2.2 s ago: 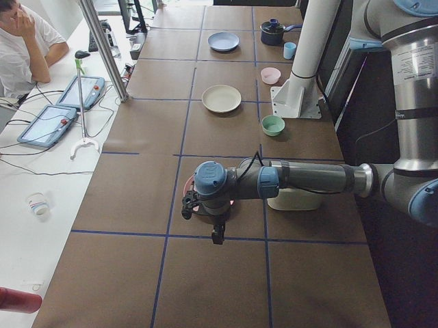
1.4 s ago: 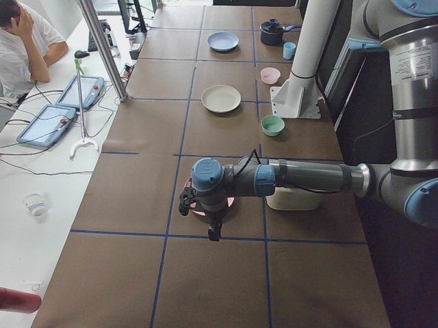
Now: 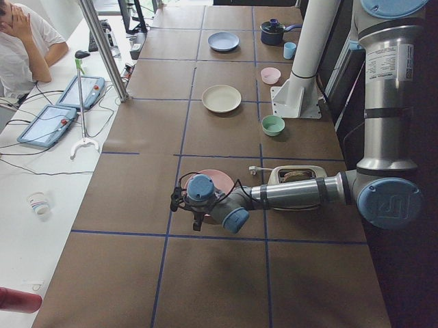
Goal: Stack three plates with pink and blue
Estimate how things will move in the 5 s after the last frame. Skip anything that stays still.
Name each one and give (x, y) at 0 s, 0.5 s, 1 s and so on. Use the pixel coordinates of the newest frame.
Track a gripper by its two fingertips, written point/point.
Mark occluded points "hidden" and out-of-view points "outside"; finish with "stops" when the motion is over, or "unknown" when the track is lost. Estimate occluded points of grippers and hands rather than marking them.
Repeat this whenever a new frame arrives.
pink plate: (209, 193) (210, 191) (212, 188) (207, 154) (207, 116) (211, 99) (215, 98) (219, 98) stops
robot's left gripper: (201, 225)/(205, 204) (207, 225)/(210, 206) (208, 216)/(209, 213) (208, 180)/(208, 178) (202, 135)/(202, 134) (215, 113)/(215, 112) (221, 110)/(221, 109) (221, 114)/(221, 104) (206, 131)/(209, 116) (187, 173)/(195, 157) (191, 217)/(199, 195)

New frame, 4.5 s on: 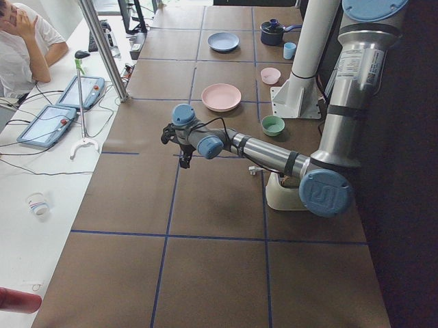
blue plate: (223, 41) (223, 41) (223, 41) (223, 41) (223, 41) (221, 42) (217, 44) (214, 47) (211, 57) (212, 75) (217, 85)
robot's left gripper: (187, 173)/(195, 156) (191, 217)/(199, 195) (213, 238)/(219, 214) stops
robot's right gripper: (231, 5)/(229, 1) (228, 6)/(226, 2) (224, 19)/(223, 15) (223, 34)/(224, 30) (225, 38)/(226, 35) (226, 39)/(226, 38) (225, 38)/(225, 38) (219, 37)/(219, 36) (213, 51)/(213, 50) (218, 73)/(218, 73) (224, 81)/(224, 81)

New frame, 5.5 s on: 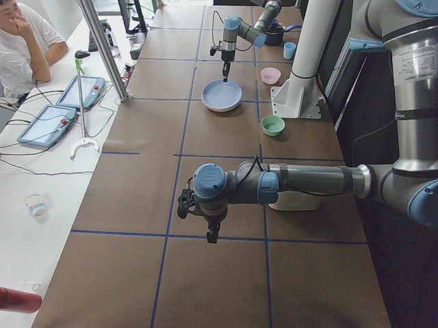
robot's left gripper: (215, 237)/(219, 213) (214, 237)/(218, 213) (214, 241)/(219, 217) (219, 244)/(223, 219) (223, 246)/(227, 221) stops
robot's right gripper: (224, 82)/(225, 81) (212, 69)/(215, 64) (201, 39)/(202, 33) (215, 16)/(213, 11) (234, 7)/(232, 2) stops

